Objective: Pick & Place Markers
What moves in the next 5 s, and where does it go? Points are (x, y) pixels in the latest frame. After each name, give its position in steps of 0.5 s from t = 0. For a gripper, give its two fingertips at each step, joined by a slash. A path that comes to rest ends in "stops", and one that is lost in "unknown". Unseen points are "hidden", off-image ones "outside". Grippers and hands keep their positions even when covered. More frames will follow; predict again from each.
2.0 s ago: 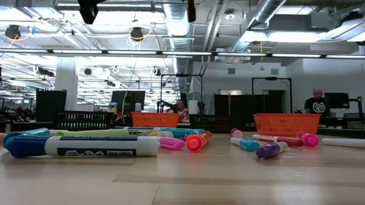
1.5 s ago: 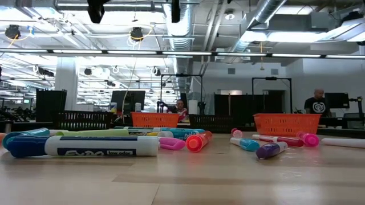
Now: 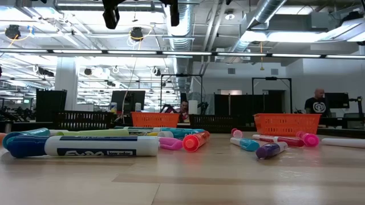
red dry-erase marker: hidden hidden hidden (103, 36) (97, 72) (92, 98) (91, 103) (90, 102) hidden hidden hidden
robot's left gripper: outside outside outside (109, 47)/(110, 43) (99, 82)/(100, 81) (91, 108)/(92, 109) (90, 109)/(91, 109) (90, 109)/(91, 109) (83, 120)/(85, 121) (81, 123)/(83, 124) (97, 91)/(102, 90)
robot's right gripper: outside outside (150, 23)/(152, 30) (169, 26)/(171, 32) (213, 11)/(216, 14) outside/(256, 1) (252, 15)/(255, 17) (229, 16)/(230, 21) (240, 21)/(239, 26) (239, 26)/(239, 31) (239, 24)/(239, 29)

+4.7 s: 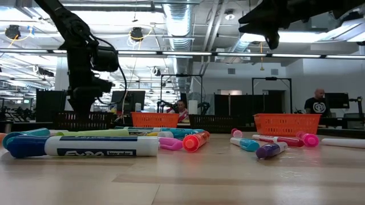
black dry-erase marker: (137, 131) (137, 131) (137, 131) (137, 131) (137, 131) (137, 131) (134, 124) (128, 87) (121, 49) (94, 48) (93, 73)
robot's left gripper: (82, 120)/(85, 122) (104, 68)/(108, 63) (118, 64)/(118, 56) (138, 105)/(137, 104) (144, 115)/(140, 116) (140, 132)/(135, 134) (138, 136)/(137, 137) (129, 113)/(127, 114) (126, 50)/(125, 48) (98, 53)/(98, 52) (95, 77)/(96, 78)

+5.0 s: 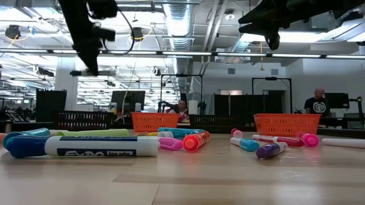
black dry-erase marker: (93, 73) (87, 96) hidden hidden hidden hidden hidden hidden hidden hidden hidden
robot's left gripper: (95, 77)/(96, 78) (89, 98)/(90, 99) (89, 113)/(89, 114) (85, 119)/(85, 120) (85, 119)/(85, 121) (100, 94)/(101, 95) (116, 24)/(114, 10) (136, 19)/(133, 2) (173, 41)/(175, 24) (182, 87)/(191, 76) (185, 86)/(194, 76)
robot's right gripper: (239, 24)/(239, 30) (239, 24)/(239, 30) (239, 24)/(239, 30) (239, 24)/(239, 30) (239, 24)/(239, 30) (239, 24)/(239, 30) (239, 24)/(239, 30) (239, 24)/(239, 30) (240, 25)/(240, 31) (242, 32)/(242, 38) (242, 32)/(242, 38)

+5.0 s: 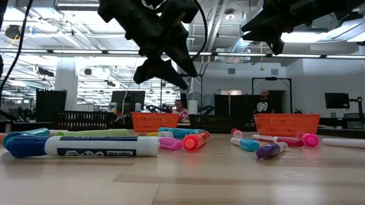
teal dry-erase marker: (180, 136) (180, 136) (180, 136) (180, 136) (180, 136) (180, 136) (180, 136) (179, 136) (169, 109) (153, 66) (137, 22)
robot's left gripper: (185, 86)/(194, 76) (202, 64)/(210, 51) (192, 104)/(204, 94) (184, 112)/(195, 102) (182, 114)/(196, 102) (179, 117)/(195, 105) (172, 141)/(188, 134) (165, 150)/(177, 147) (167, 149)/(172, 148) (183, 81)/(188, 76) (142, 21)/(143, 14)

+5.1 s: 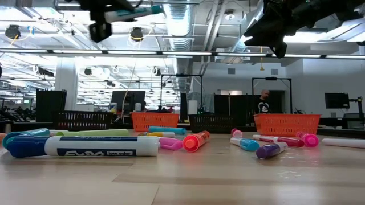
teal dry-erase marker: (134, 13) (116, 28) (100, 50) (91, 93) (86, 95) (86, 96) (87, 95) (87, 113) (87, 115) hidden hidden
robot's left gripper: (131, 20)/(131, 12) outside (110, 68)/(112, 63) (85, 95)/(87, 94) (82, 98)/(85, 97) (90, 93)/(93, 93) (83, 96)/(83, 97) (83, 114)/(83, 115) (82, 115)/(82, 116) (81, 107)/(82, 109) (88, 64)/(89, 54)

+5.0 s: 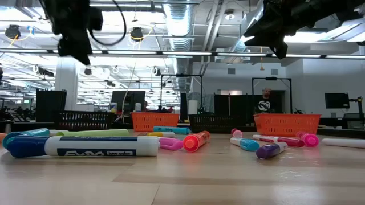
blue Expo marker: (83, 146) (83, 146) (83, 146) (83, 146) (81, 146) (85, 145) (90, 143) hidden hidden hidden (107, 30)
robot's left gripper: (88, 64)/(89, 54) (90, 56)/(83, 34) (106, 83)/(102, 64) (110, 99)/(109, 82) (72, 142)/(65, 135) (93, 151)/(94, 150) (87, 165)/(86, 167) (84, 146)/(83, 145) outside outside (102, 40)/(105, 40)

